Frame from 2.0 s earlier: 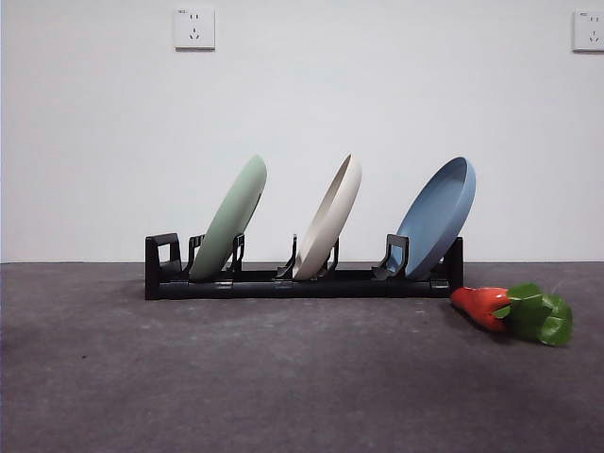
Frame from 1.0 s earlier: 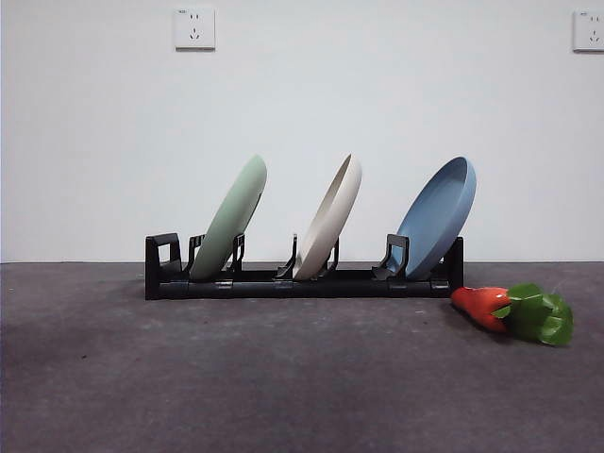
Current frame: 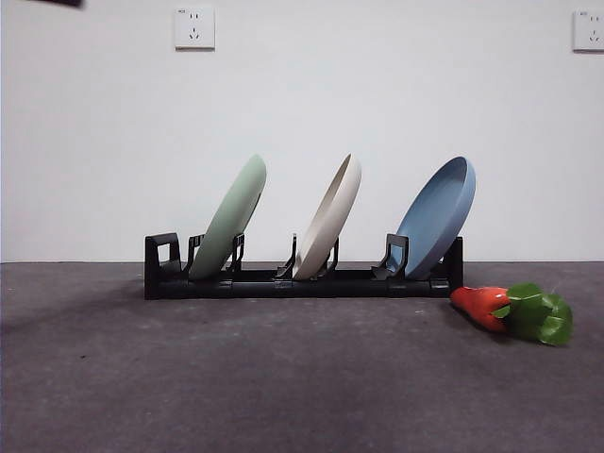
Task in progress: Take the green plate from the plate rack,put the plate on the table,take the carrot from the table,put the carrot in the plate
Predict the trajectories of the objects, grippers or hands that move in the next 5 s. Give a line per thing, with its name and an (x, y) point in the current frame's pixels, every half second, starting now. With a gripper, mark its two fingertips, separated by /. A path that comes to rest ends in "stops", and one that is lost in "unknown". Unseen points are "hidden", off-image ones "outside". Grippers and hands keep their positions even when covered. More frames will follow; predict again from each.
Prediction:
green plate: (228, 218) (228, 218) (228, 218) (228, 218) (224, 179) (235, 123) (281, 189) (323, 313) (322, 331) stops
left gripper: outside (201, 132)/(255, 111) (218, 189)/(269, 177) (238, 202)/(260, 199) (239, 154)/(245, 153) (253, 91)/(256, 94) (305, 173)/(303, 181) (363, 322)/(347, 346) (421, 337)/(365, 400) outside outside
right gripper: outside outside outside outside outside outside outside outside outside (488, 186)/(561, 219) (484, 281)/(528, 285)

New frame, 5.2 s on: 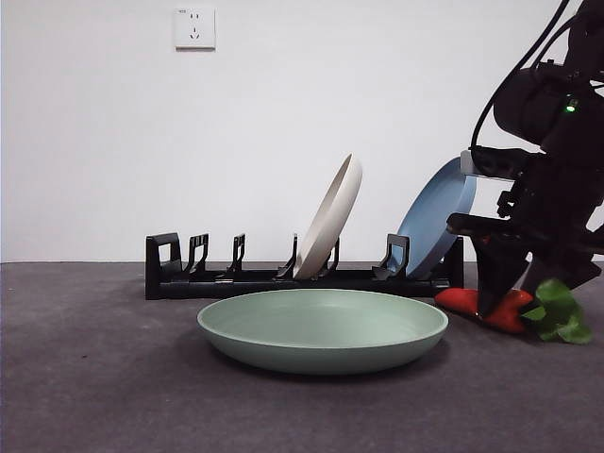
carrot with green leaves: (516, 310) (465, 197) (382, 256) (345, 319) stops
right gripper: (483, 315)/(515, 309) (433, 197)/(470, 194) (344, 236)/(398, 238) (296, 264)/(374, 276) (441, 95)/(517, 148) (545, 3)/(587, 65) outside outside outside outside outside

